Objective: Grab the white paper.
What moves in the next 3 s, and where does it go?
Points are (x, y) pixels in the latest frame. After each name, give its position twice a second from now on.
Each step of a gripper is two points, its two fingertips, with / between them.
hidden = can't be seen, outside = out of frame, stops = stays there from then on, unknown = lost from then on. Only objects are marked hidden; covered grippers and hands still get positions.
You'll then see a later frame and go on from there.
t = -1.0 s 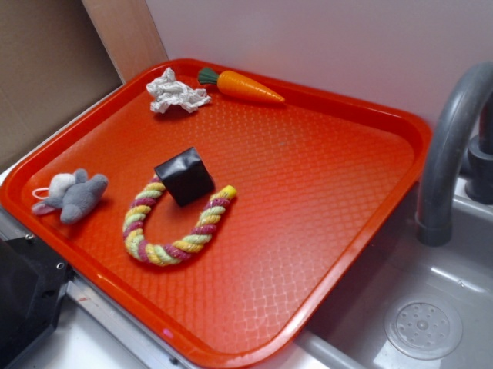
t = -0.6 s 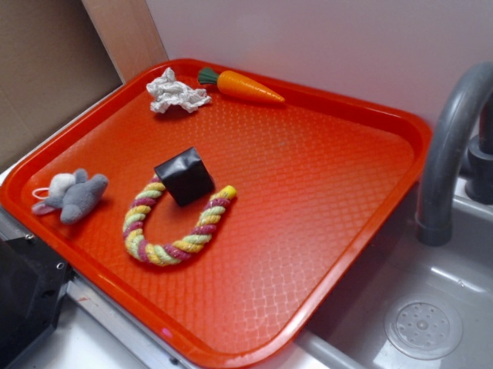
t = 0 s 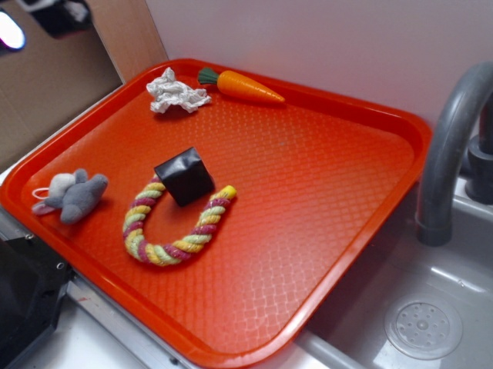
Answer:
crumpled white paper: (176, 93) (176, 93) (176, 94) (176, 94) (177, 96) (172, 94) (142, 73)
robot's right gripper: (13, 37)/(67, 22) (91, 46)/(142, 27) (123, 69)/(171, 53) (143, 90)/(188, 77) (160, 103)/(202, 89) (164, 101)/(193, 92) (145, 76)/(167, 73)

